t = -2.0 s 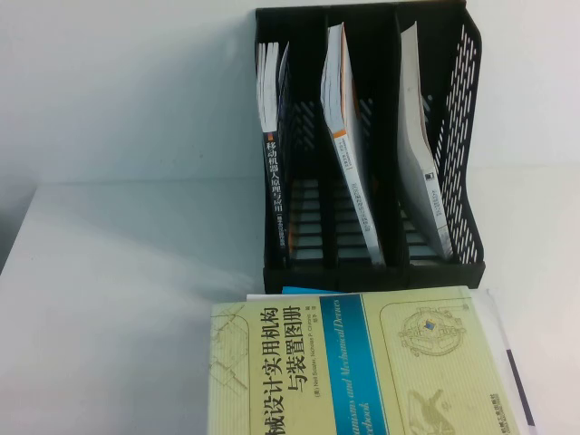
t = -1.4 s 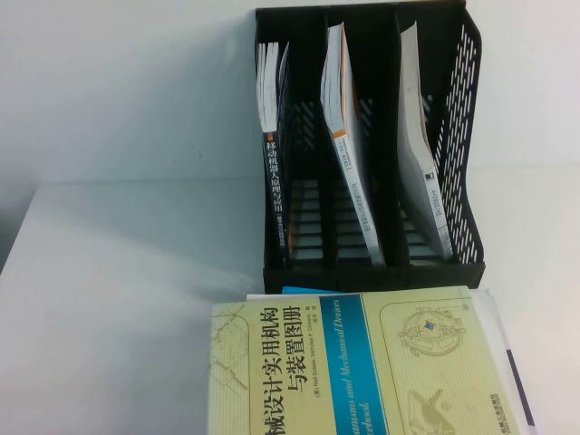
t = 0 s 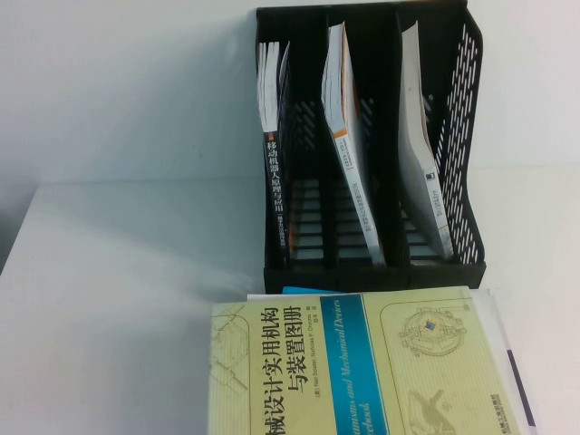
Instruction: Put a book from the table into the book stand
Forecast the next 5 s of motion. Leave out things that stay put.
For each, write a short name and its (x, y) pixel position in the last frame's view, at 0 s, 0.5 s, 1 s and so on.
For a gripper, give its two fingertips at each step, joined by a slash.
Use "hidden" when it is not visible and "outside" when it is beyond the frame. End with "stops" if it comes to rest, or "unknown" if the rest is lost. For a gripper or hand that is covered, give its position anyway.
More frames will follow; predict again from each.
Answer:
yellow-green hardcover book with blue spine: (357, 377) (357, 377) (357, 377) (355, 377) (349, 378) (343, 379) (309, 364) (257, 339) (204, 315) (217, 258) (247, 193)
robot's left gripper: outside outside outside (80, 365)/(80, 365) (138, 352)/(138, 352) (167, 398)/(178, 376) (193, 402)/(203, 355) (193, 384)/(200, 364) (159, 281)/(167, 272) (102, 99)/(124, 92) (204, 47)/(230, 40)
robot's right gripper: outside outside outside outside (515, 358)/(516, 358) (500, 373)/(500, 373) (451, 395)/(451, 395) (425, 380)/(425, 380) (443, 325)/(443, 324) (467, 293)/(467, 293) (472, 306)/(472, 306)

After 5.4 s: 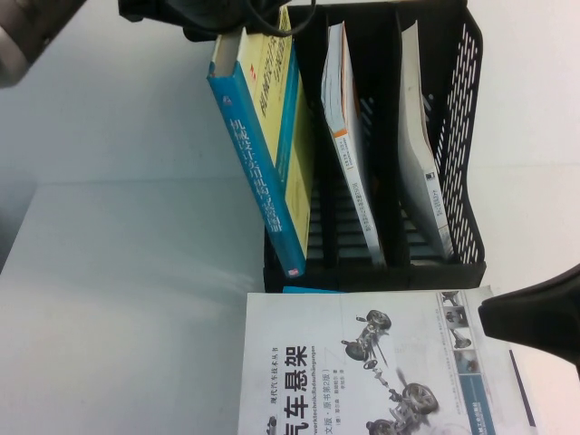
yellow-green hardcover book with blue spine: (270, 140) (280, 134) (288, 141) (288, 147) stops
robot's left gripper: (242, 20)/(265, 15) (269, 22)/(289, 19) outside (140, 25)/(142, 25) (114, 330)/(115, 330) (123, 341)/(123, 341) outside outside stops
robot's right gripper: (480, 315)/(480, 315) (481, 317)/(481, 317) (489, 334)/(489, 334) outside outside outside outside outside outside outside outside

